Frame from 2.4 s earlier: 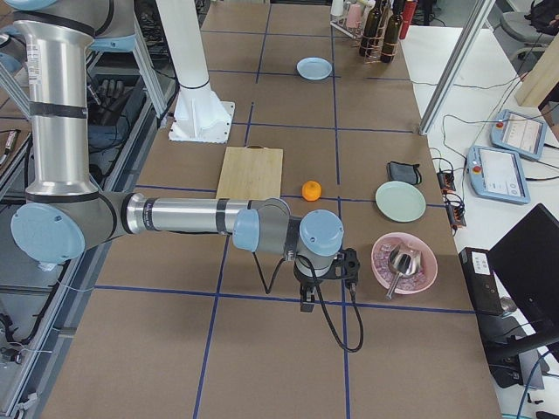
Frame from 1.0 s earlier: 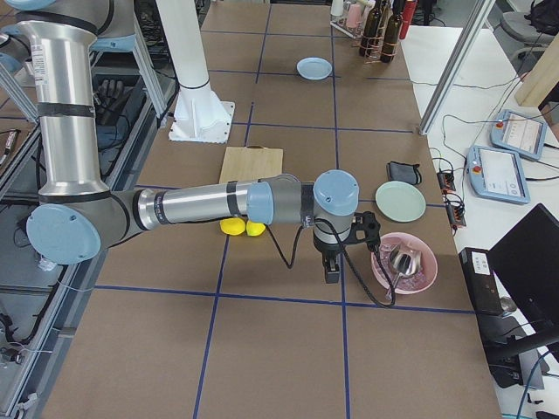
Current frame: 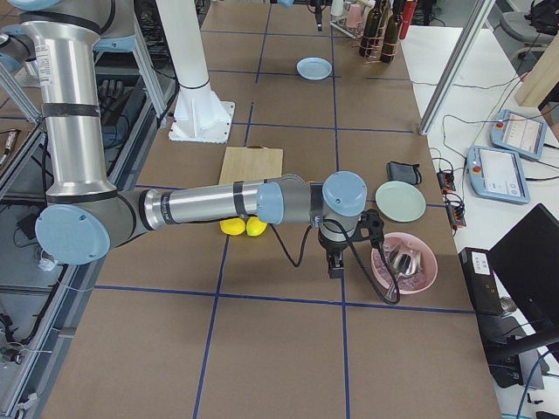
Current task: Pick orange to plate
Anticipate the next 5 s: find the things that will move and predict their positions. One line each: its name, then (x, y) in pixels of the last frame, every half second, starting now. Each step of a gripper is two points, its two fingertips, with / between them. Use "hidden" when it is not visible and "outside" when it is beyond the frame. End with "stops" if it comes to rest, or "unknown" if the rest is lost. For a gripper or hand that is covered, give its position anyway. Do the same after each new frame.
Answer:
light blue plate: (314, 68) (314, 68) (314, 68) (314, 68) (315, 68) (316, 65) (317, 63) (319, 78) (322, 99) (323, 115) (321, 121)
robot's left gripper: (318, 25)/(318, 31) (309, 43)/(308, 50) (310, 50)/(310, 57) (312, 53)/(311, 60) (311, 56)/(311, 62) (311, 60)/(311, 62) (313, 55)/(313, 55) (331, 49)/(331, 49) (324, 80)/(324, 81) (315, 107)/(315, 107) (313, 108)/(314, 109)
robot's right gripper: (328, 240)/(332, 271) (328, 238)/(333, 269) (328, 238)/(333, 268) (328, 237)/(333, 268) (328, 237)/(333, 268) (328, 237)/(333, 268) (329, 237)/(333, 267) (328, 233)/(333, 263) (332, 213)/(335, 241) (335, 193)/(335, 220) (334, 186)/(333, 211)

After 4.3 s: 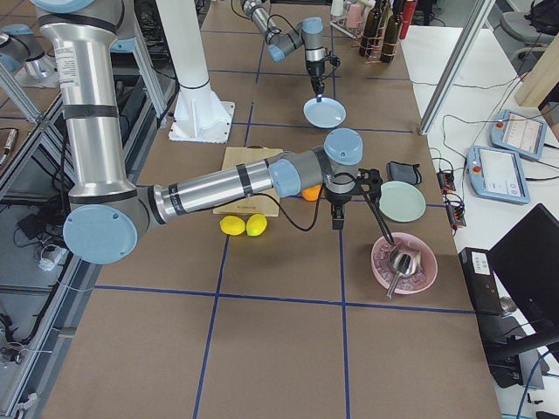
light blue plate: (324, 113) (322, 118) (320, 124) stops
robot's left gripper: (317, 101)/(317, 102) (313, 109)/(314, 110) (317, 100)/(319, 104) (321, 77)/(324, 83) (326, 55)/(326, 62) stops
robot's right gripper: (335, 199)/(336, 225) (334, 189)/(334, 214) (332, 183)/(331, 207) (324, 172)/(324, 193) (312, 169)/(314, 187) (310, 175)/(312, 193) (312, 179)/(314, 196) (312, 179)/(314, 197) (314, 177)/(316, 194) (313, 179)/(315, 197) (311, 183)/(313, 199)

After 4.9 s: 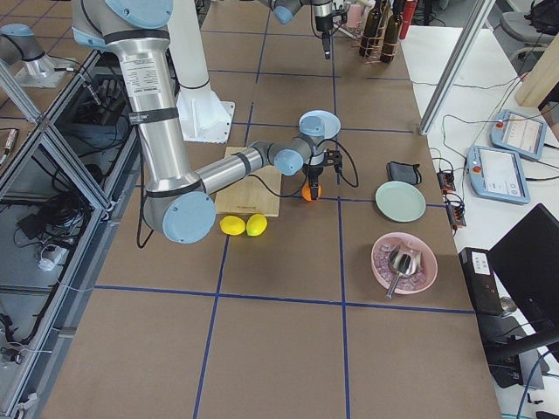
orange fruit: (311, 191) (314, 168) (318, 145) (318, 134) (318, 125) stops
robot's left gripper: (326, 52)/(326, 59) (327, 51)/(327, 59) (335, 34)/(332, 43) (339, 10)/(333, 21) outside/(327, 9) outside/(328, 5) outside/(327, 3) outside outside stops
robot's right gripper: (311, 182)/(313, 199) (311, 179)/(313, 194) (317, 142)/(318, 155) (313, 117)/(314, 130) (317, 113)/(318, 124) (317, 117)/(319, 127) (323, 106)/(325, 119) (327, 111)/(331, 126) (332, 143)/(339, 161) (334, 192)/(343, 214) (322, 252)/(331, 281)

